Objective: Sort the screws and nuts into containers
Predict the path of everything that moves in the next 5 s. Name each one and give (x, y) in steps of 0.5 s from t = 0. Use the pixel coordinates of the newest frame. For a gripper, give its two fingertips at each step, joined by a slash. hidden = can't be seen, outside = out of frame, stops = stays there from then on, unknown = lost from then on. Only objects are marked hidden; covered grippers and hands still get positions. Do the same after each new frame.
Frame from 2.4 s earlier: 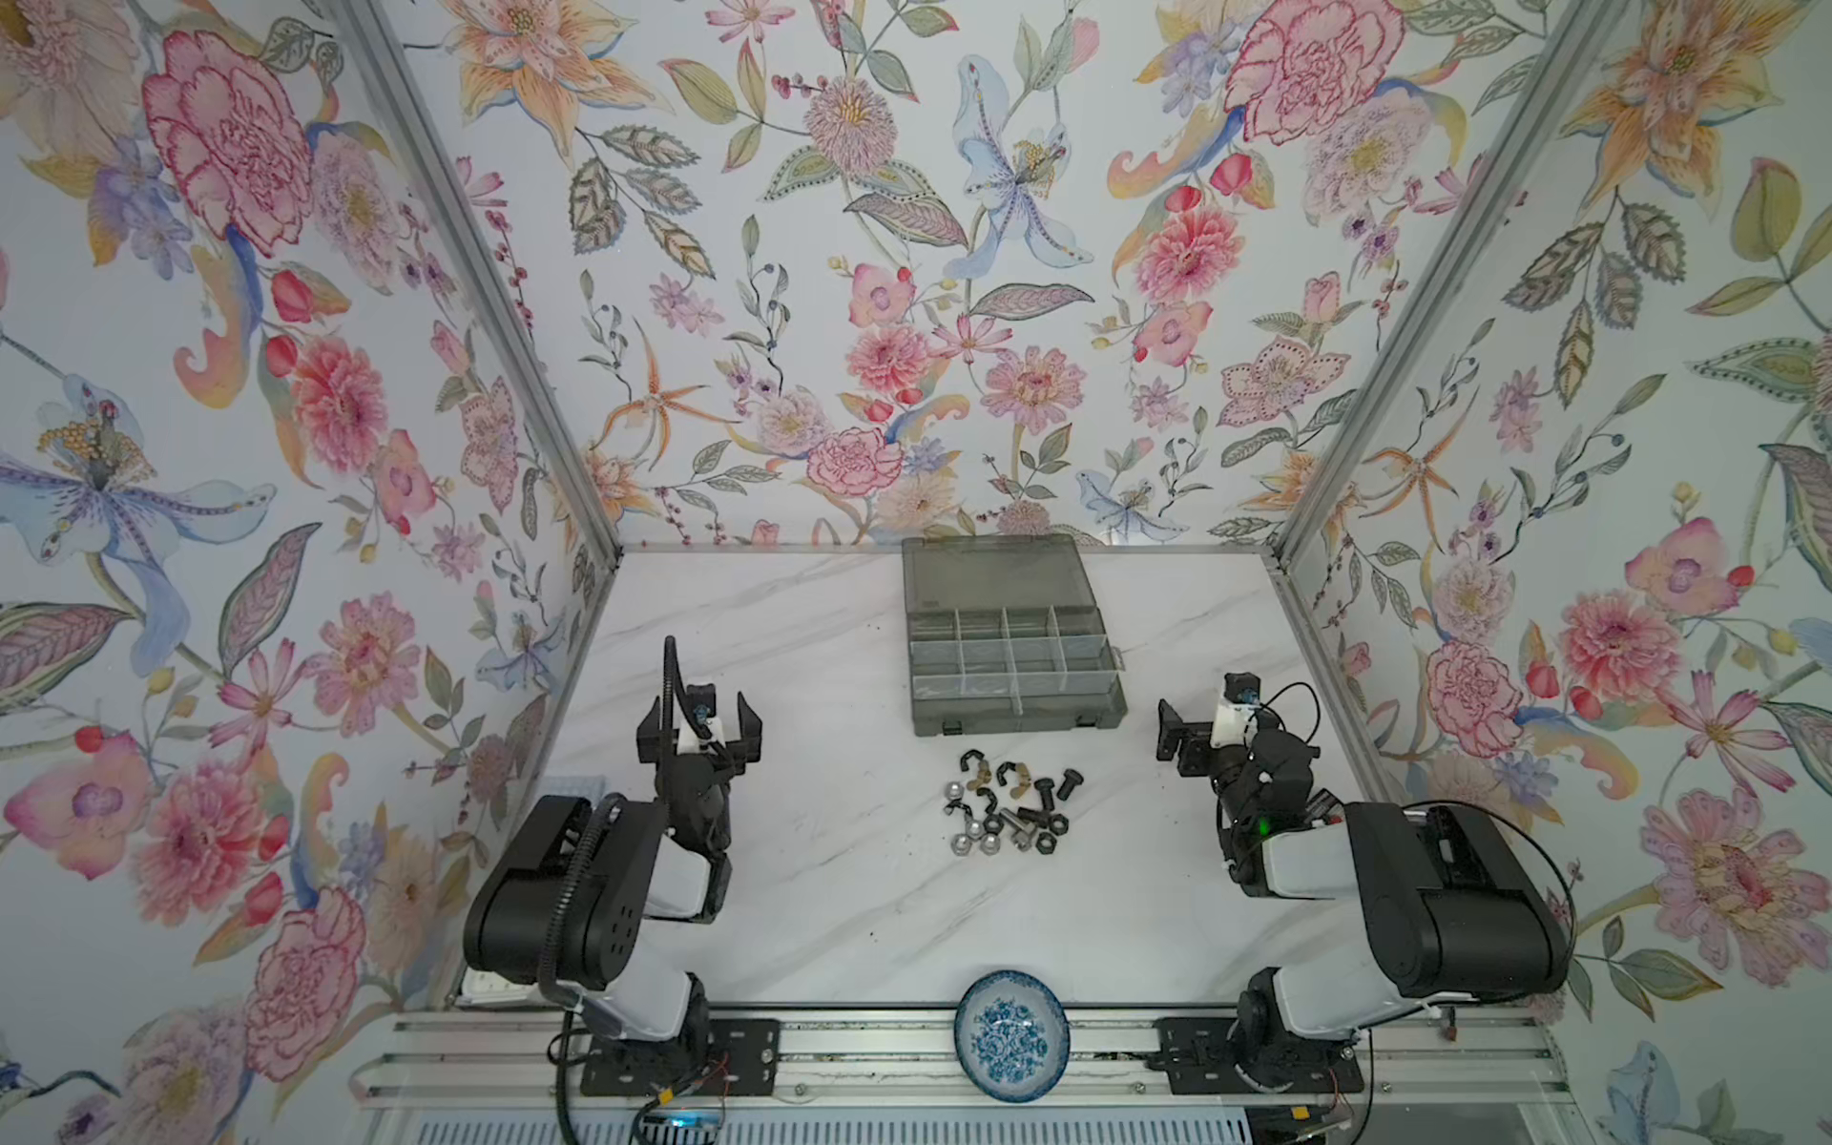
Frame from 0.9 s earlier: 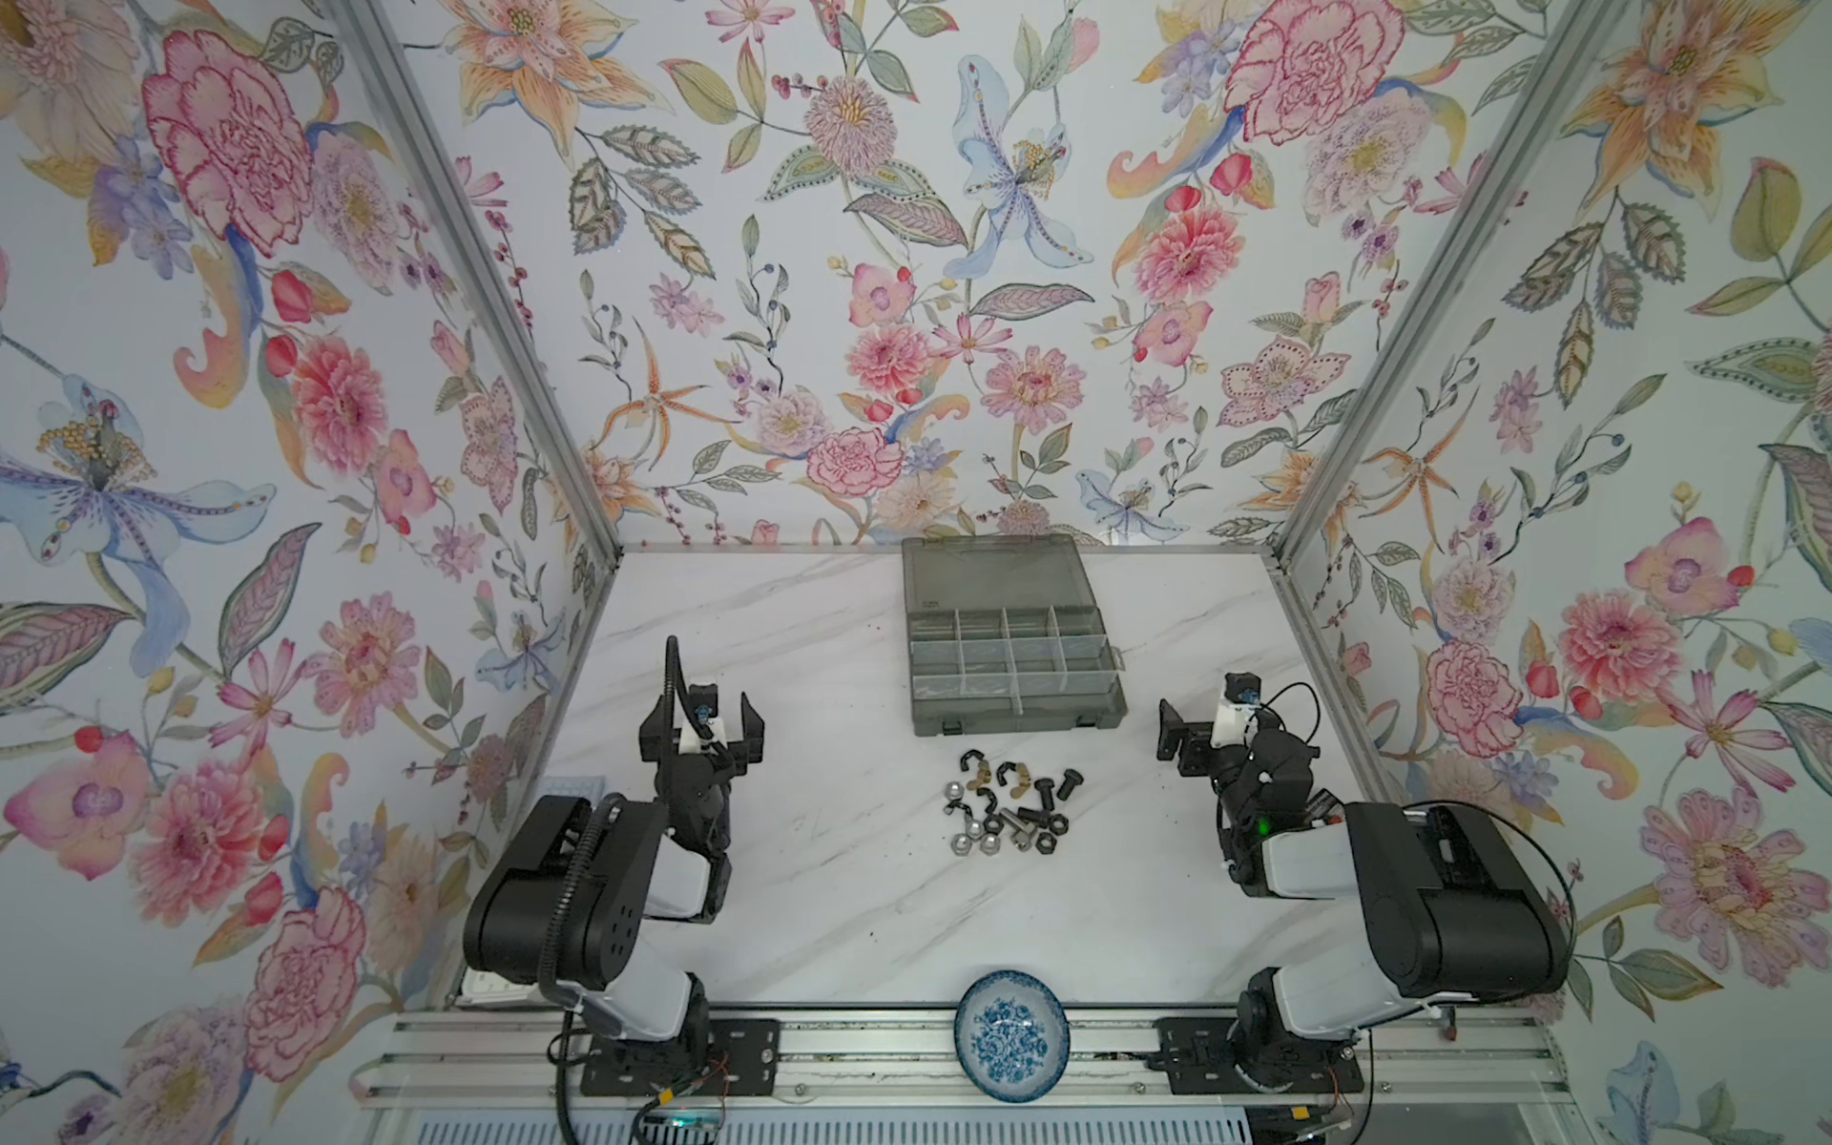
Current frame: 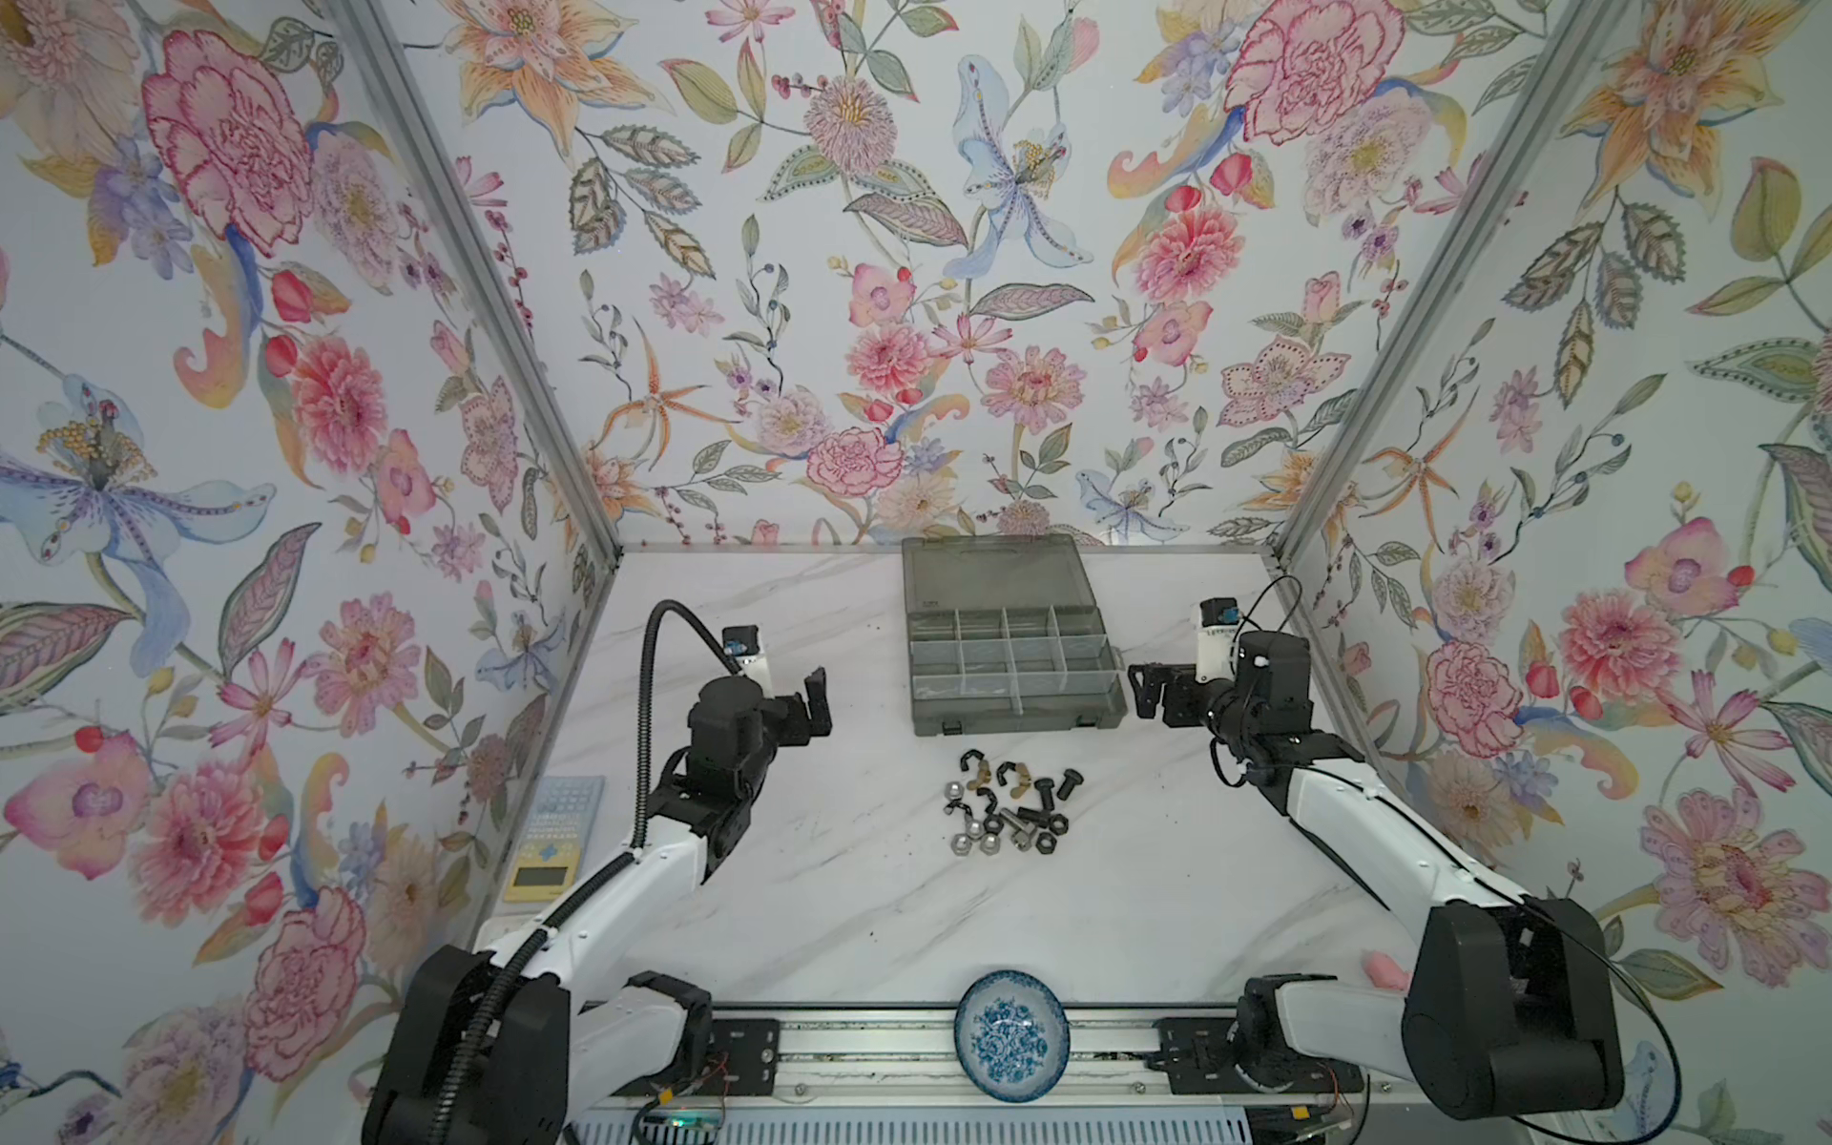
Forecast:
left gripper: (804, 678)/(824, 667) (903, 723)/(928, 726) (984, 759)/(1010, 774) (979, 762)/(1004, 779) (979, 764)/(1000, 781) stops
right gripper: (1128, 667)/(1151, 667) (1106, 705)/(1127, 696) (1088, 737)/(1108, 719) (1088, 745)/(1108, 724) stops

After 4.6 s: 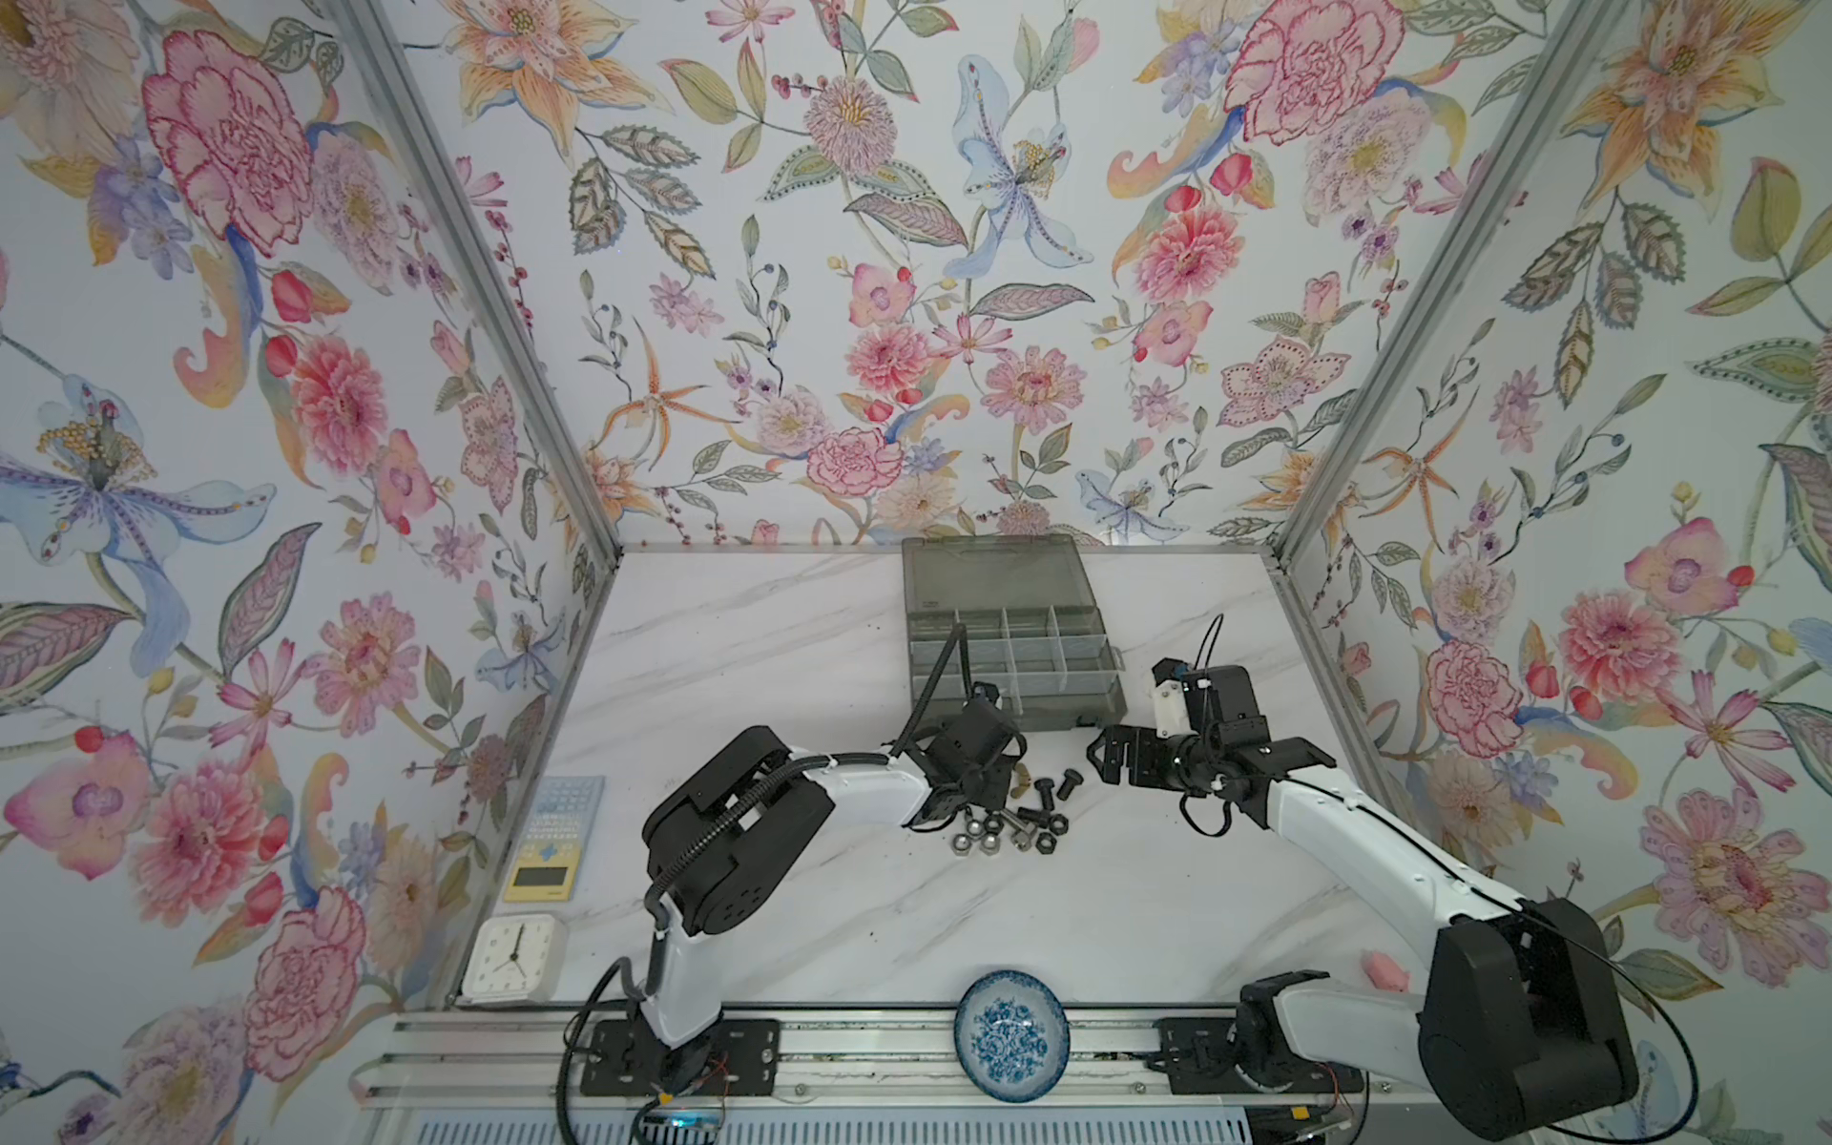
left gripper: (979, 767)/(990, 779) (977, 770)/(988, 781) (976, 763)/(988, 775) (949, 689)/(961, 698) (936, 655)/(948, 664) (935, 659)/(946, 668) (930, 661)/(942, 673) (947, 674)/(963, 689) (998, 736)/(1014, 753) (1013, 768)/(1029, 785) (1016, 771)/(1030, 788)

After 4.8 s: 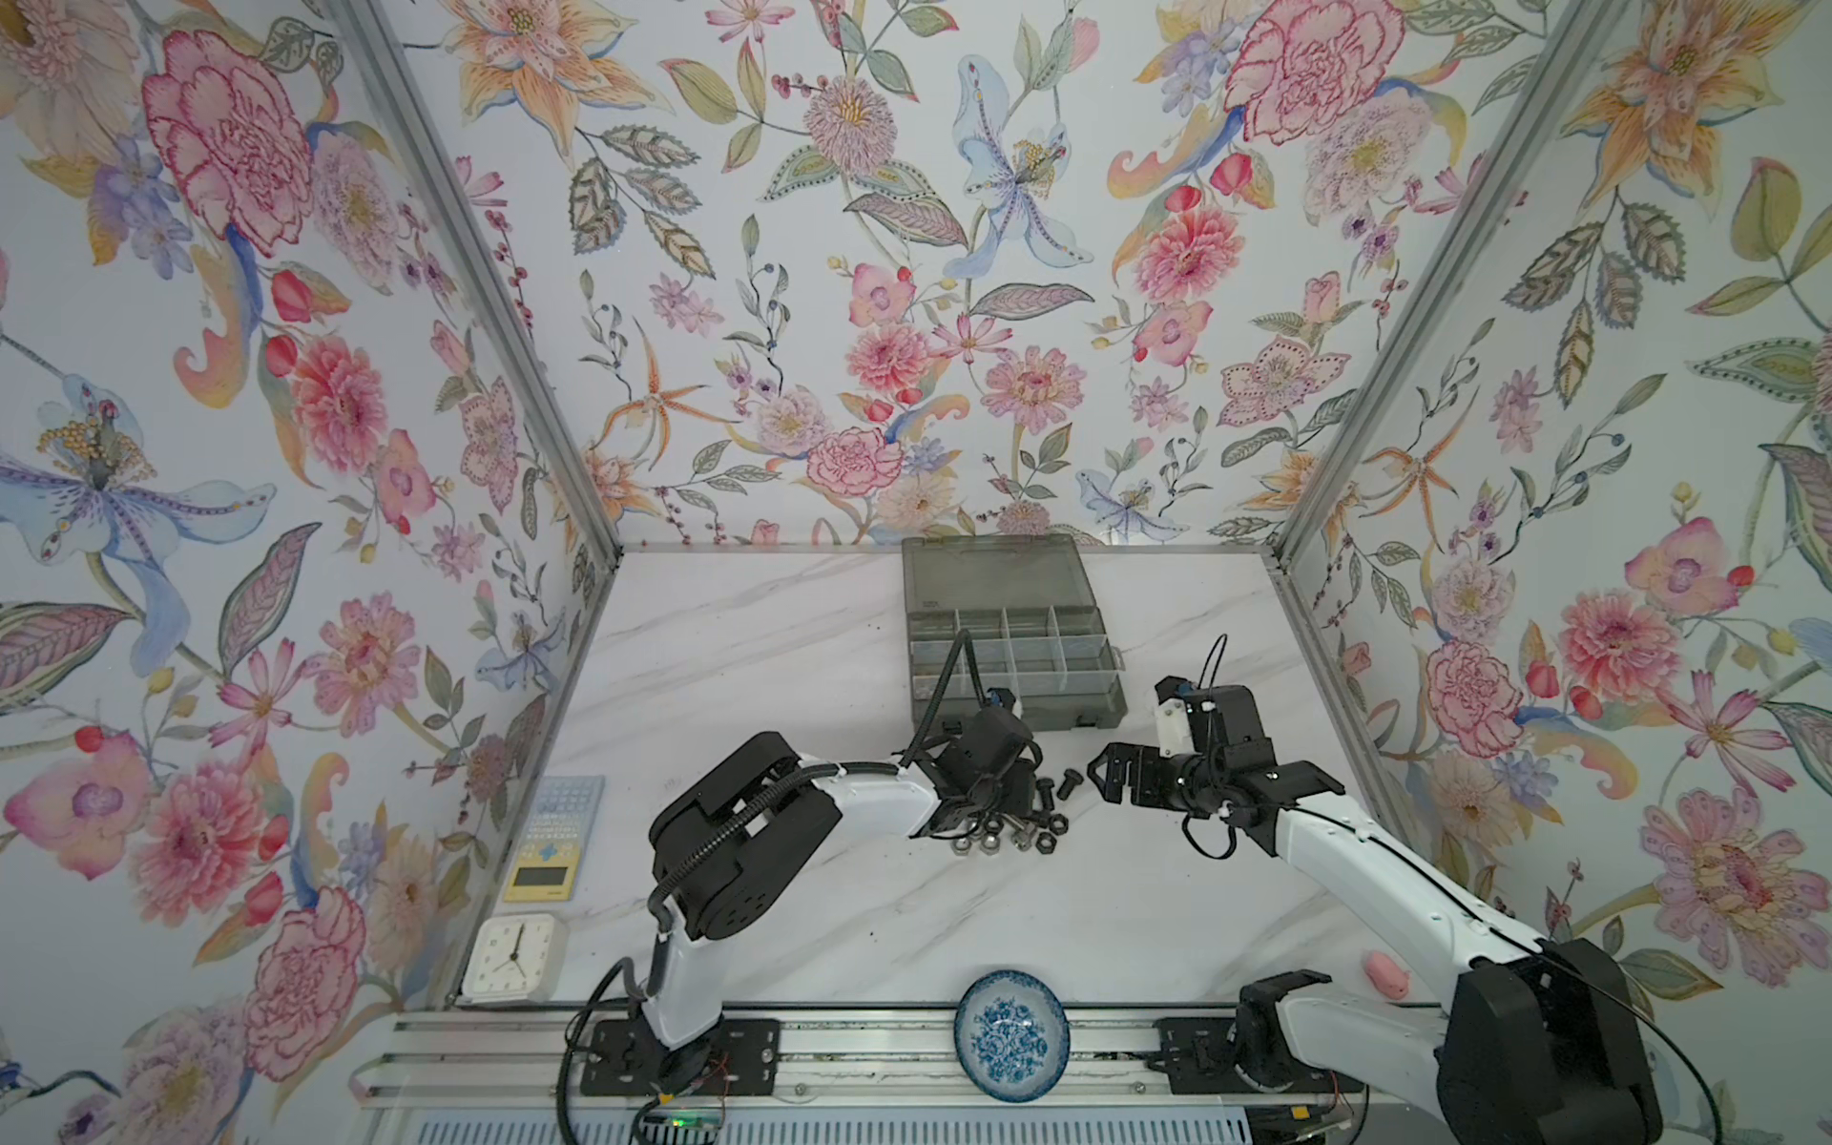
left gripper: (1016, 770)/(1030, 787) (1016, 772)/(1030, 790) (1019, 775)/(1028, 788) (1019, 776)/(1028, 787) (1019, 776)/(1028, 787) (1007, 753)/(1016, 765) (966, 696)/(976, 706) (933, 656)/(945, 665) (931, 663)/(943, 672) (924, 659)/(937, 673) (930, 704)/(943, 722)

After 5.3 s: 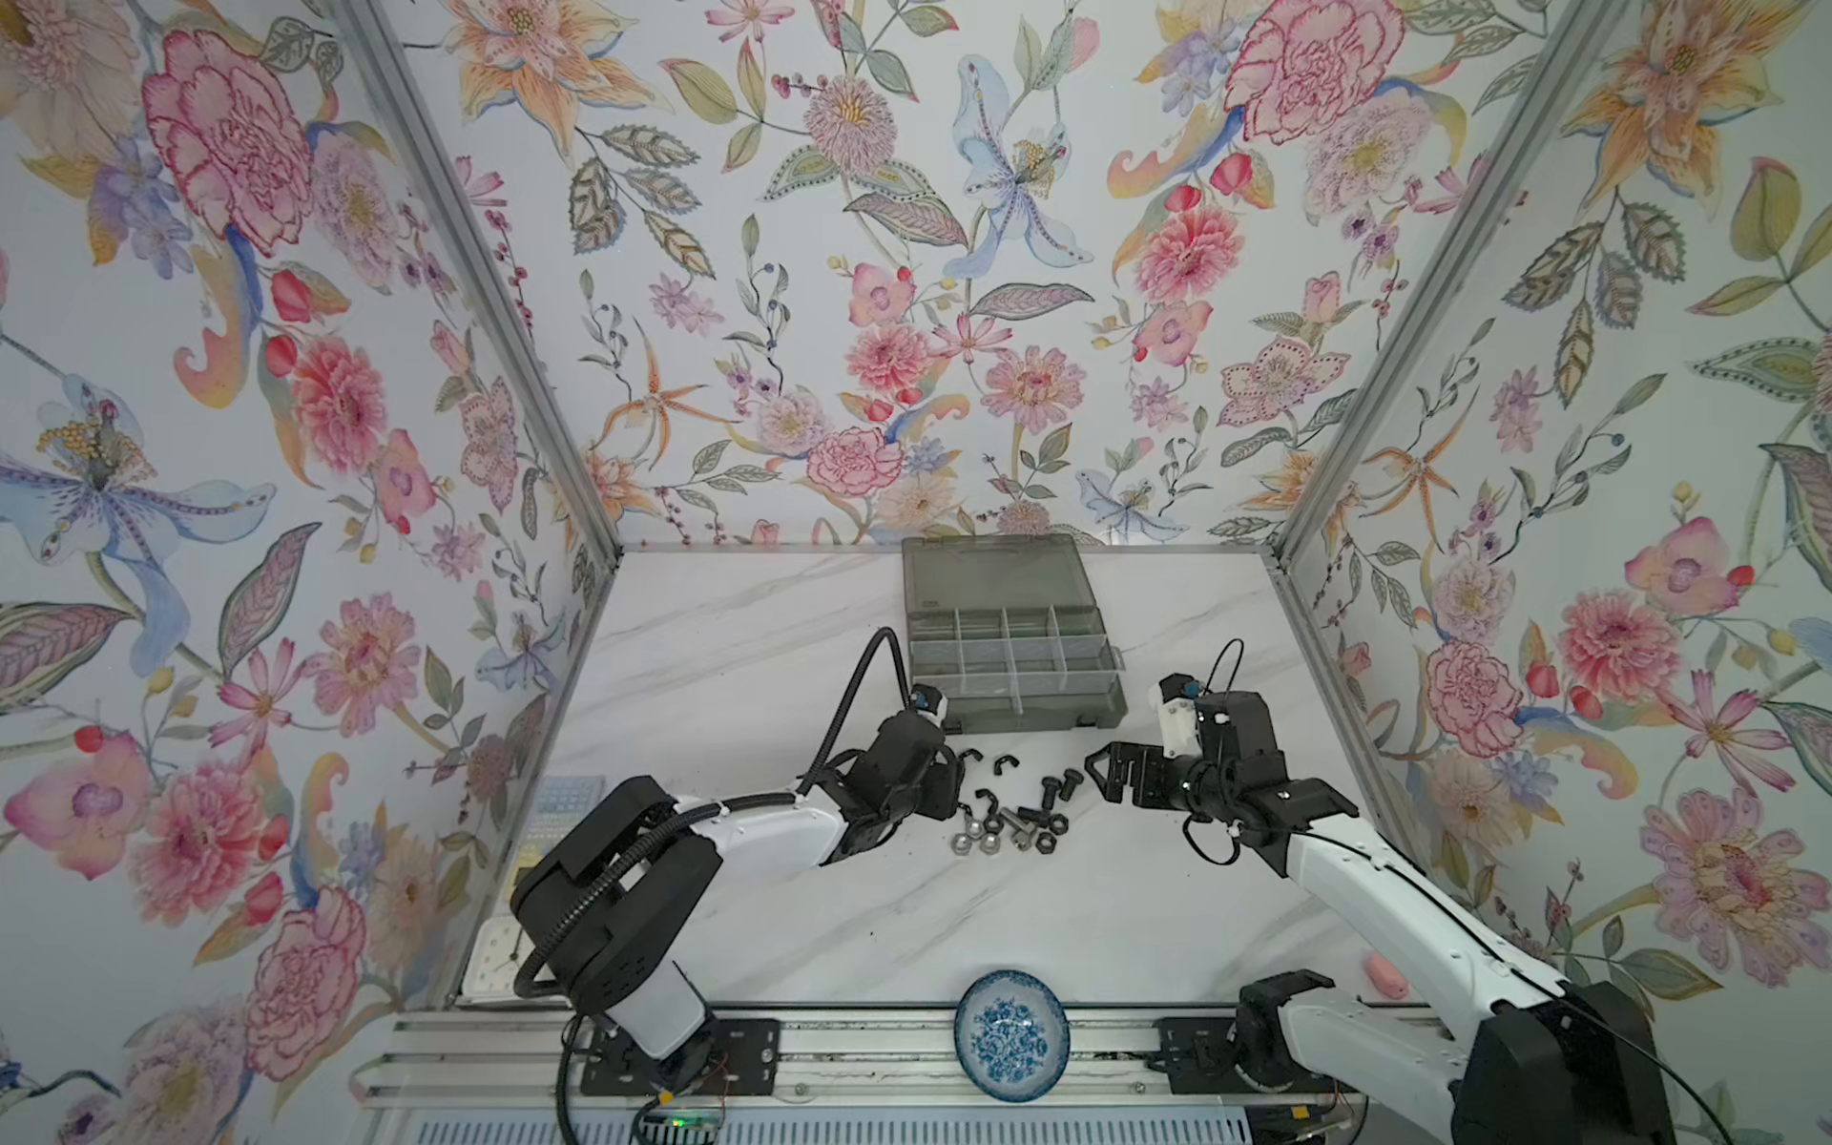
left gripper: (948, 776)/(959, 796) (958, 771)/(972, 790) (965, 763)/(982, 780) (965, 755)/(982, 772) (965, 753)/(982, 770) (968, 754)/(980, 768) (970, 756)/(979, 767) (973, 758)/(981, 770) (975, 760)/(984, 772) (968, 705)/(976, 716) (968, 664)/(977, 675)

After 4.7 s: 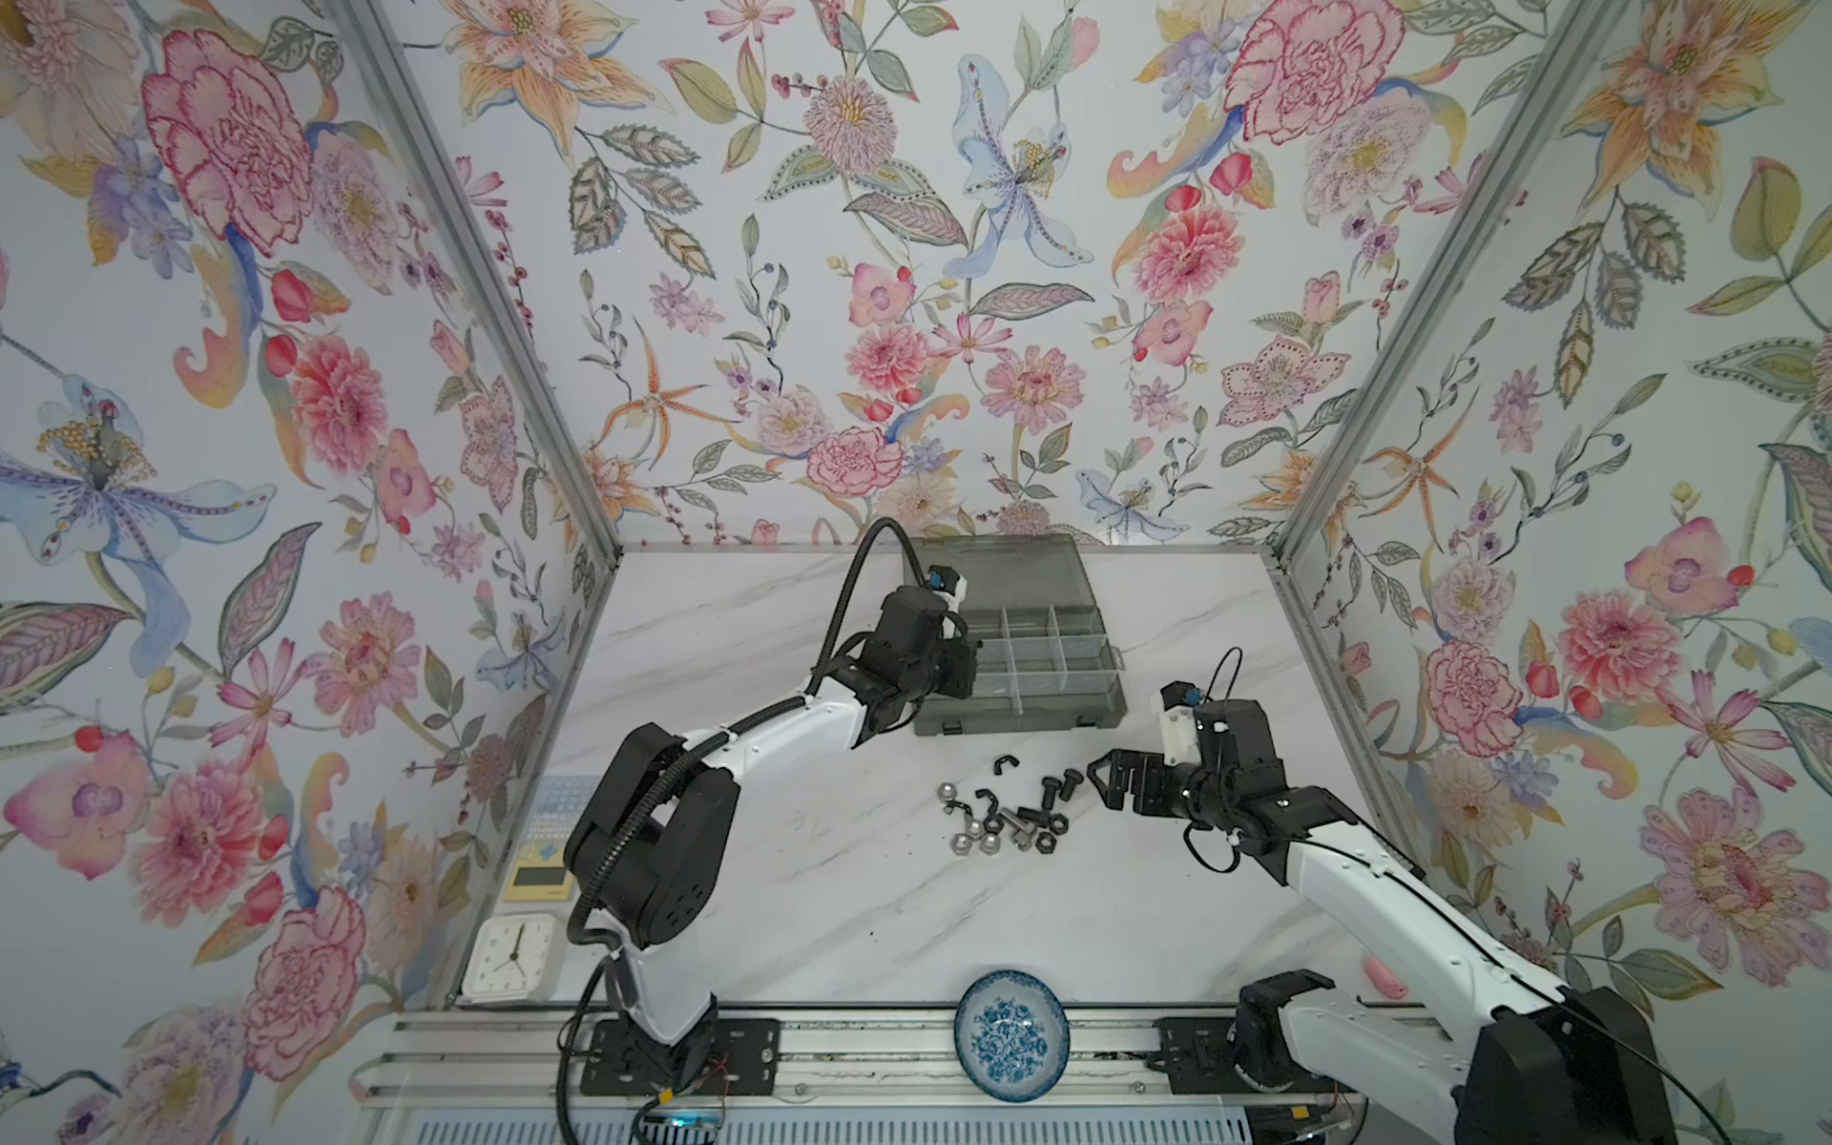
left gripper: (962, 667)/(970, 678) (973, 662)/(982, 672) (980, 658)/(991, 668) (980, 666)/(997, 682) (991, 723)/(1008, 740) (995, 761)/(1012, 779) stops

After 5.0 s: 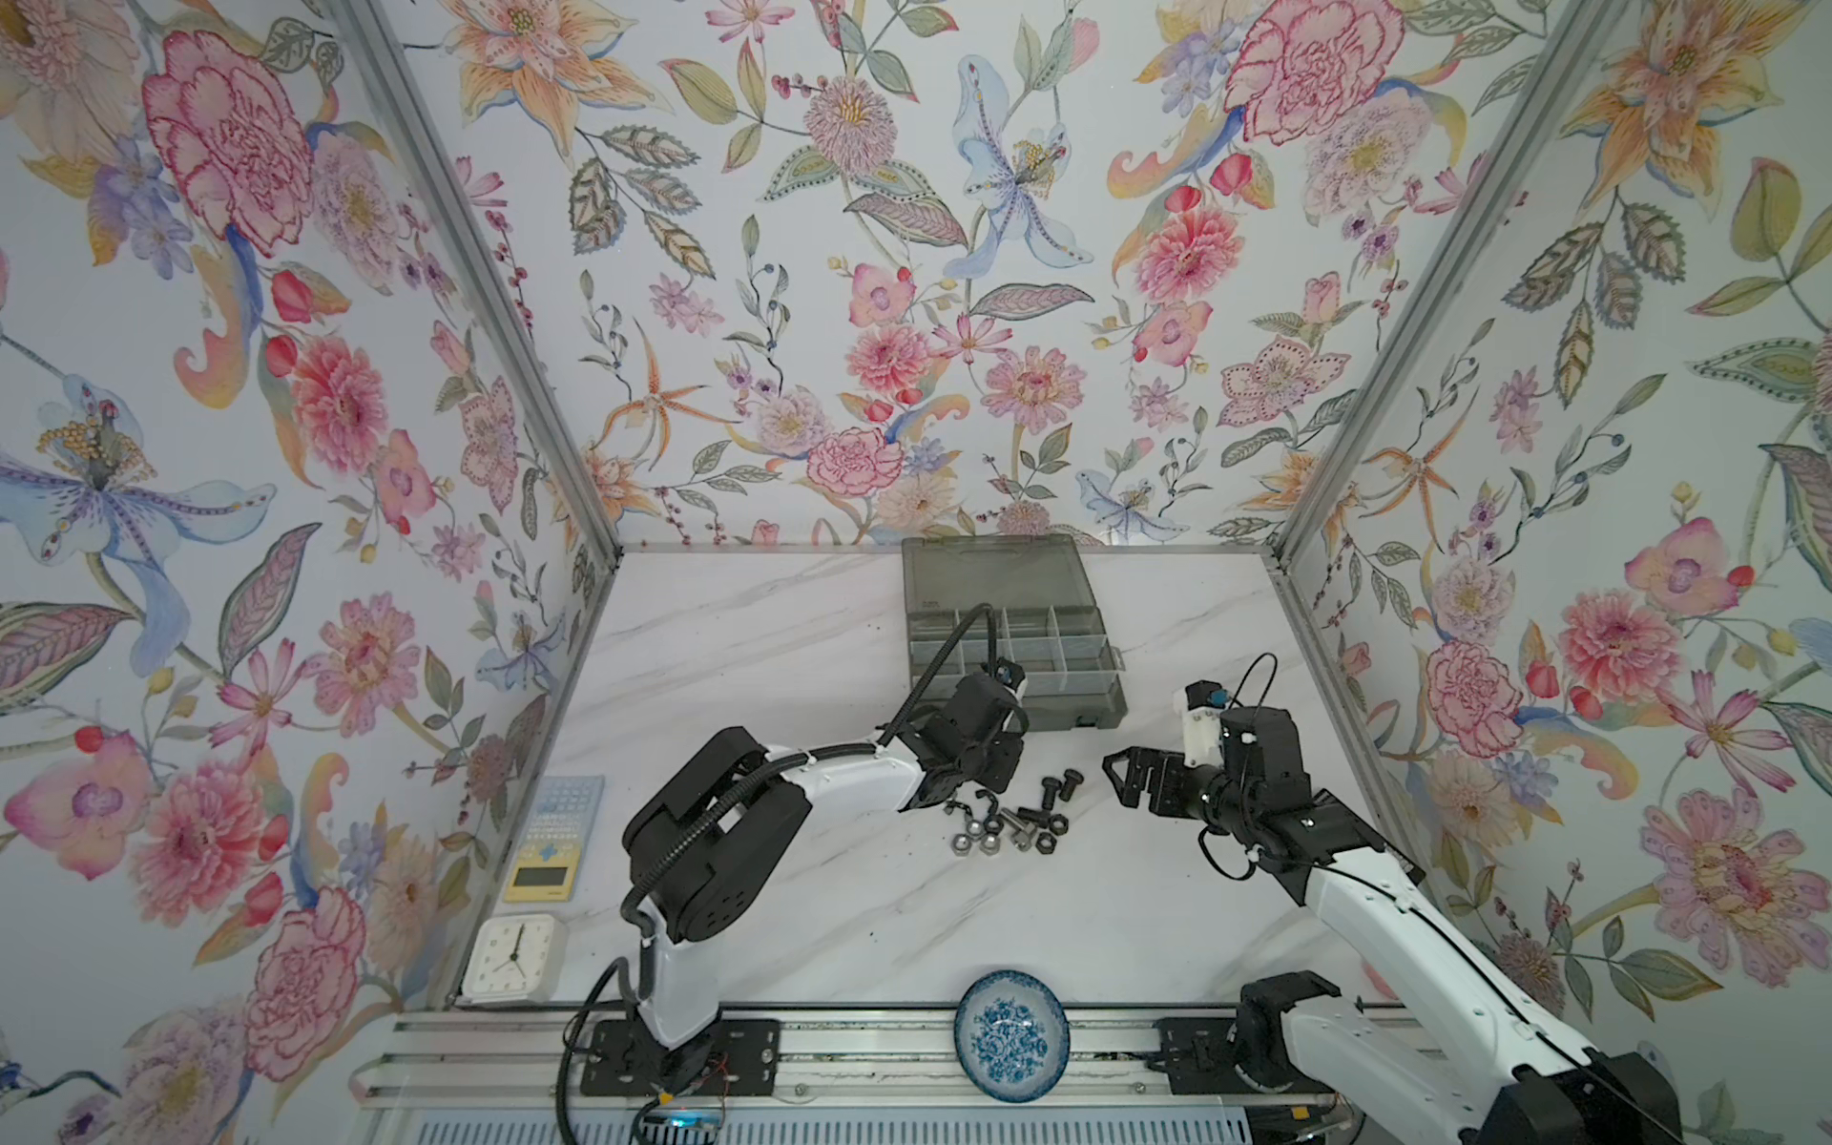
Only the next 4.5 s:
left gripper: (1002, 756)/(1011, 767) (990, 688)/(998, 700) (985, 663)/(993, 674) (981, 662)/(995, 676) (982, 651)/(1000, 665) (964, 696)/(978, 713) (949, 761)/(960, 779) (930, 782)/(938, 799) stops
right gripper: (1102, 761)/(1122, 750) (1106, 761)/(1126, 750) (1109, 761)/(1130, 750) (1112, 761)/(1132, 750) (1115, 761)/(1135, 750) (1109, 763)/(1130, 752) (1076, 778)/(1092, 763) (1019, 790)/(1033, 776) (982, 793)/(993, 779) (980, 797)/(995, 787)

